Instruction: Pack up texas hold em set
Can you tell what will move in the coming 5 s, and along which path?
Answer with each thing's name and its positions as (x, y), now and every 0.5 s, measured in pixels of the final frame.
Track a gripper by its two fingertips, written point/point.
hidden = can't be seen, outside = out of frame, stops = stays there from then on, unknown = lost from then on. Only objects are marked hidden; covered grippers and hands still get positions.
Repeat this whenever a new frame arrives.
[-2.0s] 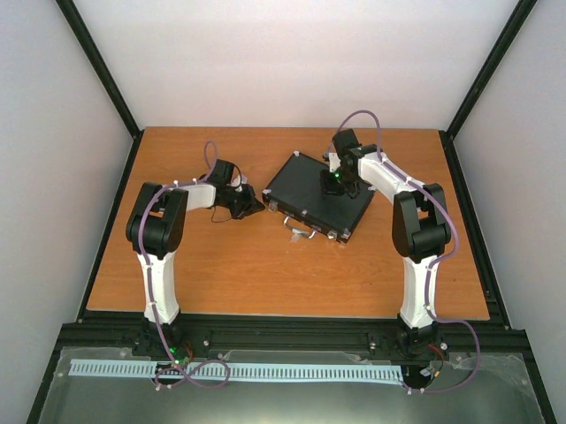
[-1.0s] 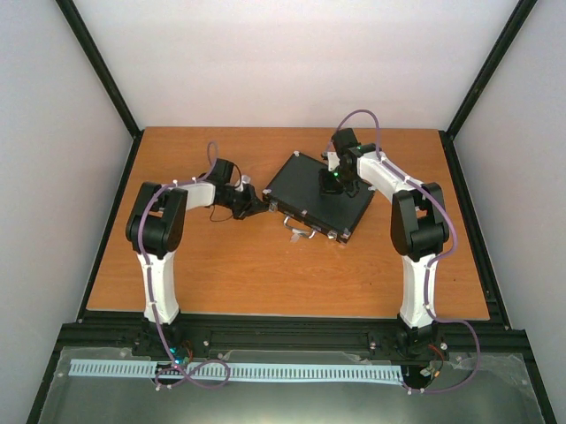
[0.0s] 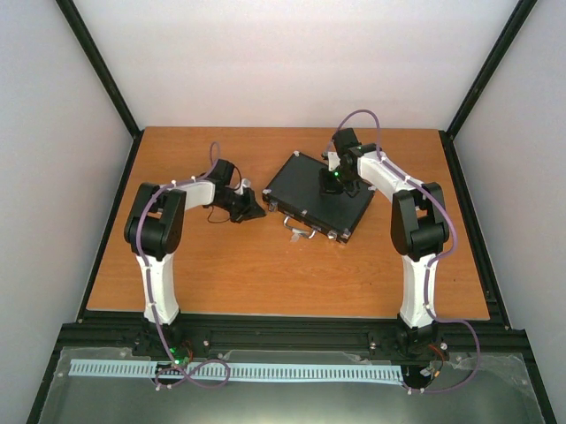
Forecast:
robot's left gripper: (266, 215)/(266, 215) (271, 209)/(271, 209) (274, 211)/(274, 211) (275, 207)/(275, 207) (272, 195)/(272, 195) (272, 211)/(272, 211) (273, 213)/(273, 213) (279, 211)/(279, 211) (270, 214)/(270, 214) (270, 204)/(270, 204) (272, 204)/(272, 204)
robot's right gripper: (321, 195)/(321, 195) (321, 194)/(321, 194) (320, 194)/(320, 194) (320, 192)/(320, 192) (320, 192)/(320, 192) (319, 192)/(319, 192) (318, 192)/(319, 192) (318, 190)/(318, 190) (320, 181)/(320, 181) (325, 144)/(325, 144) (320, 152)/(320, 152)

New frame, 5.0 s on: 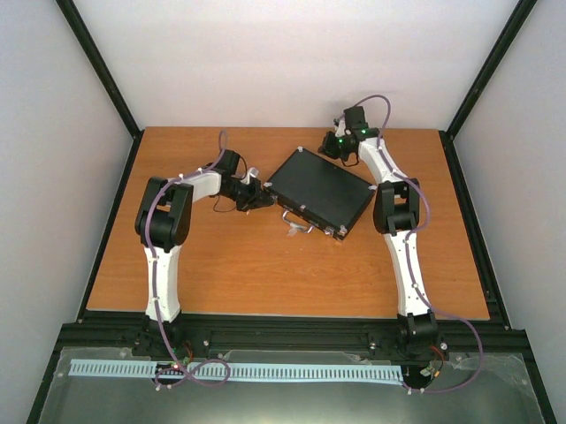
robot's left gripper: (272, 204)/(272, 204) (274, 204)/(274, 204) (273, 204)/(273, 204) (257, 205)/(259, 204) (285, 210)/(285, 210) (323, 225)/(323, 225) (337, 239)/(337, 239) (330, 251)/(330, 251) (321, 248)/(321, 248) (318, 245)/(318, 245) (314, 242)/(314, 242)
robot's right gripper: (319, 151)/(319, 151) (317, 154)/(318, 154) (318, 154)/(318, 154) (323, 153)/(323, 153) (336, 187)/(336, 187) (340, 190)/(340, 190) stops

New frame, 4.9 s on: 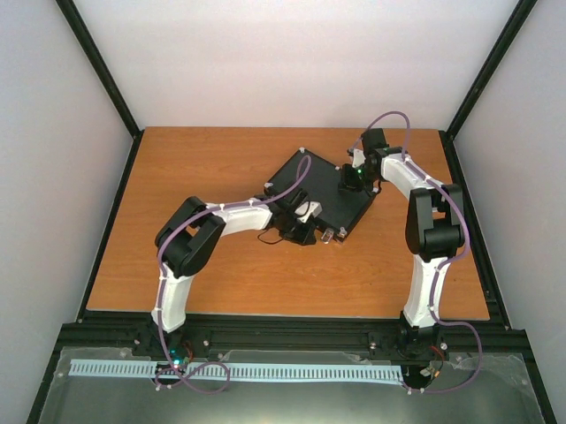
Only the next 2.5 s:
robot's left gripper: (315, 242)/(315, 242) (325, 239)/(325, 239) (325, 240)/(325, 240) (321, 230)/(321, 230) (302, 203)/(319, 211) (275, 193)/(302, 205)
robot's right gripper: (341, 188)/(341, 188) (340, 188)/(340, 188) (340, 185)/(340, 185) (340, 182)/(340, 182) (340, 183)/(345, 184) (335, 182)/(363, 187)

